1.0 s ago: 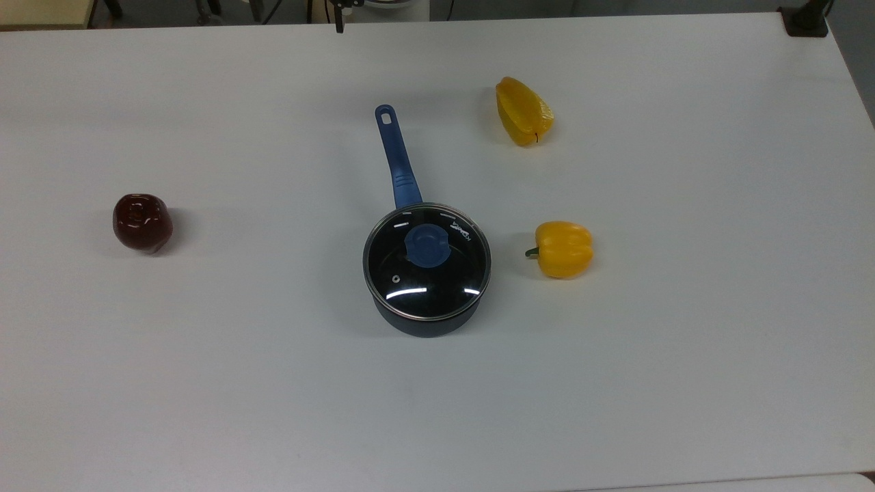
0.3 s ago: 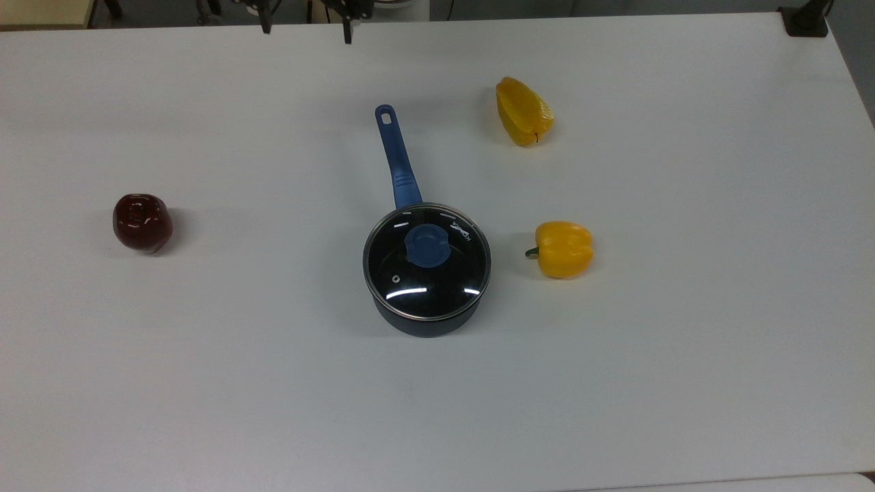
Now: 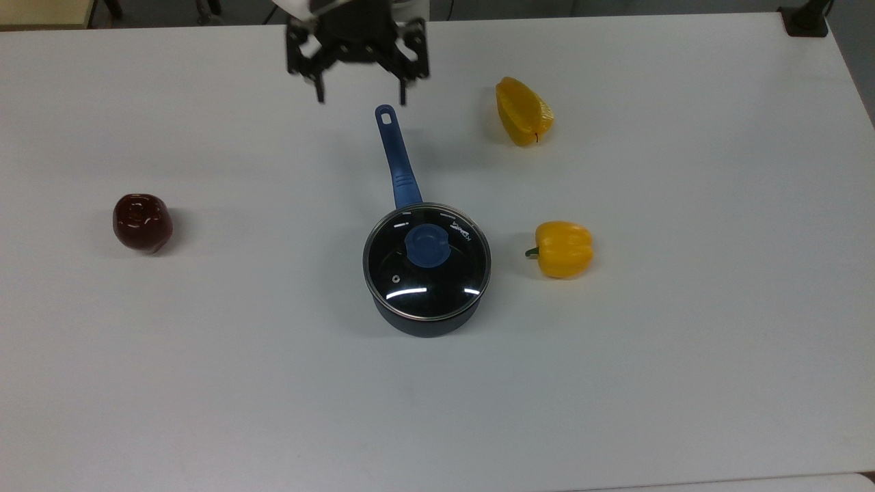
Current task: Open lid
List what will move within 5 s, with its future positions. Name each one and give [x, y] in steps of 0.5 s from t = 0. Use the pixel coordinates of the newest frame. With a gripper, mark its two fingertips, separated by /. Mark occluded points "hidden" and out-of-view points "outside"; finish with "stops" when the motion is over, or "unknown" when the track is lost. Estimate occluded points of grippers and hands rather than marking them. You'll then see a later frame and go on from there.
glass lid with blue knob: [427, 261] [427, 261] [427, 265] [427, 265] [427, 265] [427, 265] [427, 265] [429, 264] [407, 241] [341, 205] [279, 190]
gripper: [326, 101]/[400, 103] [367, 199]/[438, 197] [380, 241]/[448, 238] [381, 243]/[450, 237] [390, 246]/[457, 237] [405, 256]/[457, 248] [405, 256]/[455, 249] [409, 256]/[452, 250] [400, 232]/[445, 226] [293, 175]/[338, 177] [254, 179]/[294, 184]

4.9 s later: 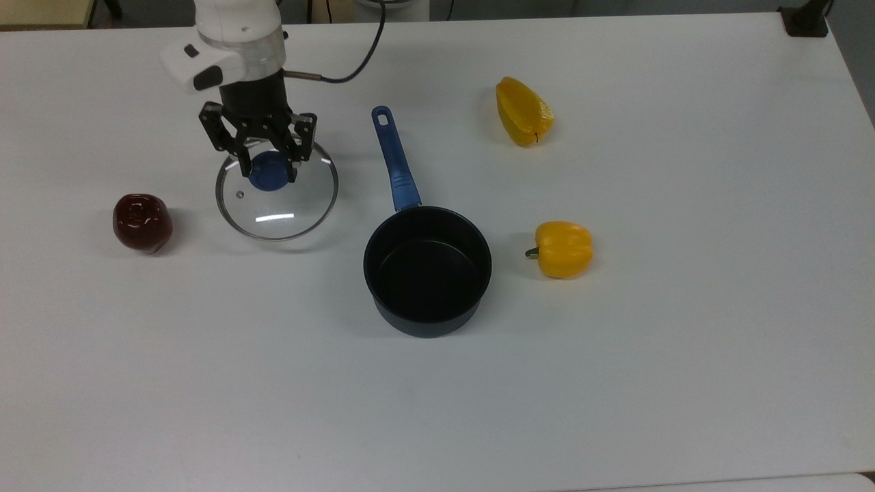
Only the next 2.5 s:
glass lid with blue knob: [276, 186] [295, 214] [304, 220] stops
gripper: [251, 174]/[291, 179] [274, 200]/[312, 204] [277, 206]/[325, 209] [261, 183]/[326, 187] [318, 82]/[393, 81] unknown

